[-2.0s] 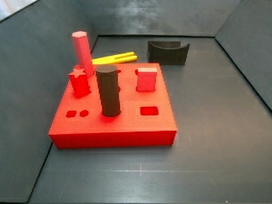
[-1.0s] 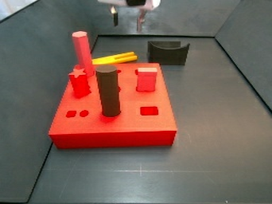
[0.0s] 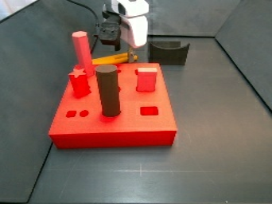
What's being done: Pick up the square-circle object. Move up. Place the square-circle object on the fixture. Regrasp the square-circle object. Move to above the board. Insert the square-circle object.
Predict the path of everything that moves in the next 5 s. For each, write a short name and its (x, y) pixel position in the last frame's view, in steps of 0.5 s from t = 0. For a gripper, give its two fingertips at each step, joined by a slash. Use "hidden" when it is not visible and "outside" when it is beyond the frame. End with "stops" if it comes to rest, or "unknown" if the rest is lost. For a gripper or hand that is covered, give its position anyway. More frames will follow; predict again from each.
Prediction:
yellow square-circle peg: (114, 59) (114, 59) (113, 59) (113, 59) (113, 53) (111, 41) (110, 27) (108, 10) (115, 3) (130, 2) (149, 2)
gripper: (132, 61)/(119, 52) (129, 66)/(119, 55) (124, 63)/(120, 58) (125, 63)/(121, 58) (125, 57)/(121, 53) (125, 46)/(120, 42) (124, 30)/(120, 26) (123, 9)/(118, 6) (134, 3)/(125, 1) (148, 1)/outside outside/(146, 0)

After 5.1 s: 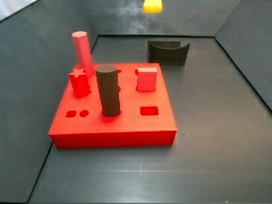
yellow square-circle peg: (153, 2) (168, 1) (174, 1) (175, 2) (173, 15) (169, 36) (167, 48) stops
gripper: (162, 0)/(148, 1) (174, 5)/(160, 6) (181, 6)/(167, 6) (180, 6)/(167, 6) (177, 28)/(165, 28) (175, 48)/(164, 48) (184, 45)/(159, 45) (188, 26)/(161, 26) (180, 21)/(152, 20) (165, 21)/(137, 20) (148, 34)/(121, 32)

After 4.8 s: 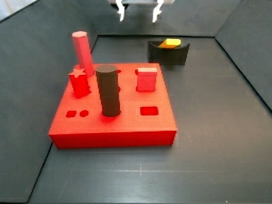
gripper: (153, 25)/(125, 25) (146, 45)/(121, 39) (143, 48)/(124, 37) (141, 49)/(129, 34) (138, 51)/(134, 29) (135, 51)/(136, 27) (145, 51)/(145, 27) (155, 51)/(156, 27) (165, 51)/(164, 27) (171, 51)/(171, 27) (175, 51)/(174, 28)

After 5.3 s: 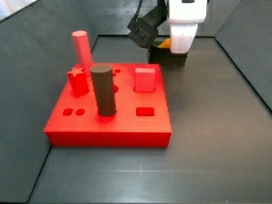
yellow square-circle peg: (167, 48) (167, 48) (167, 48) (167, 48) (167, 48) (167, 48) (167, 46) (169, 33) (171, 12) (173, 1) (171, 0)
gripper: (175, 51)/(174, 28) (175, 51)/(174, 28) (175, 51)/(174, 28) (175, 51)/(174, 28) (175, 51)/(174, 28) (175, 51)/(174, 28) (175, 51)/(174, 28) (174, 34)/(174, 24) (178, 11)/(177, 1) outside outside

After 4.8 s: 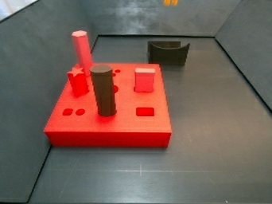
yellow square-circle peg: (171, 0) hidden hidden hidden hidden (117, 4) (118, 4) (106, 2) (95, 9) (80, 16) (70, 36)
gripper: outside outside outside outside outside outside outside outside outside outside (75, 24)/(71, 15)

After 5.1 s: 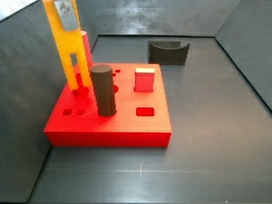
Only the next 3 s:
yellow square-circle peg: (68, 40) (61, 54) (55, 68) (54, 74) (59, 78) (60, 85) (61, 91)
gripper: (74, 32)/(72, 23) (66, 44)/(72, 33) (50, 60)/(58, 48) (48, 65)/(57, 53) (56, 69)/(64, 56) (55, 81)/(63, 67) (57, 89)/(66, 75)

